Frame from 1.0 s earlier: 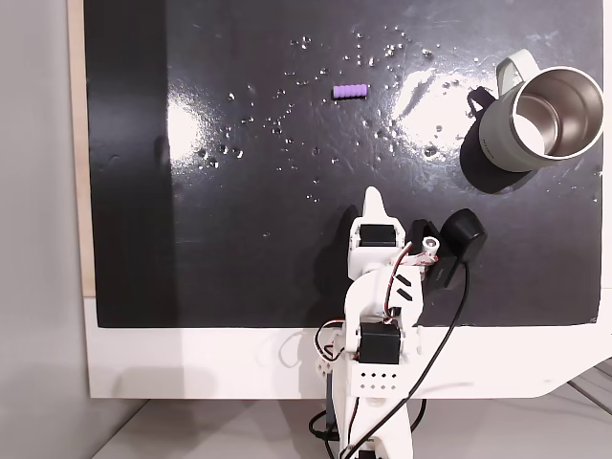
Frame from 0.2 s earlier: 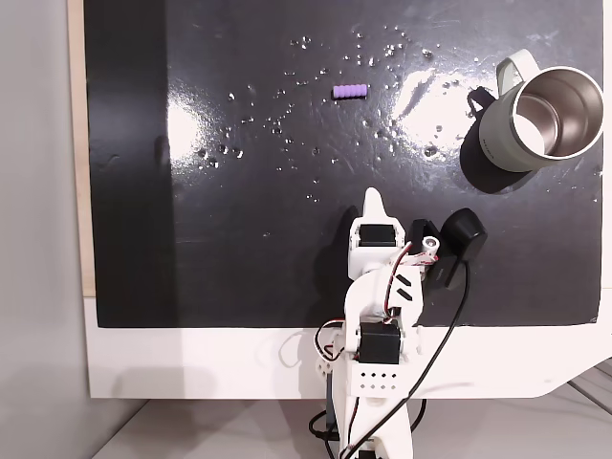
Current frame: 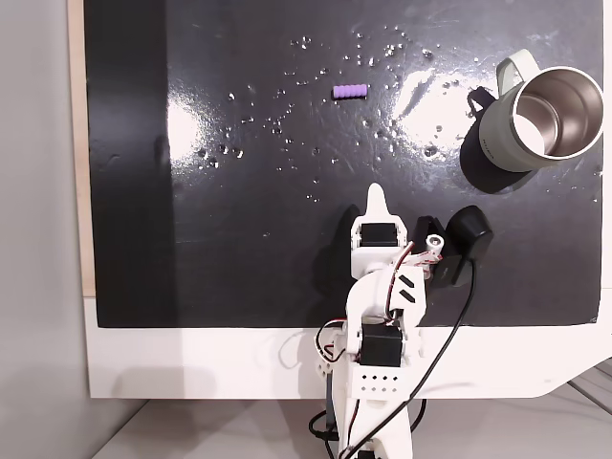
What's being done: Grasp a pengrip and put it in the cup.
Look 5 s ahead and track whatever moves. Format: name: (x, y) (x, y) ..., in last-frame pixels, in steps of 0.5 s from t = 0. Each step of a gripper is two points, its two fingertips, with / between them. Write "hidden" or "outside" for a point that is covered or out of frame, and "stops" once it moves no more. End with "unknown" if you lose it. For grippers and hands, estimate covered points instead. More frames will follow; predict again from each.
purple pen grip: (350, 91) (350, 91) (350, 91) (350, 91) hidden hidden hidden (433, 96) (459, 102) (501, 113) (543, 124)
gripper: (380, 194)/(380, 194) (377, 147)/(377, 146) (374, 116)/(374, 113) (368, 113)/(374, 87) (353, 107)/(360, 82) (351, 110)/(356, 91) (354, 108)/(355, 104) (392, 93)/(393, 90) (509, 139)/(510, 137) (557, 141)/(559, 139) (563, 134)/(565, 131)

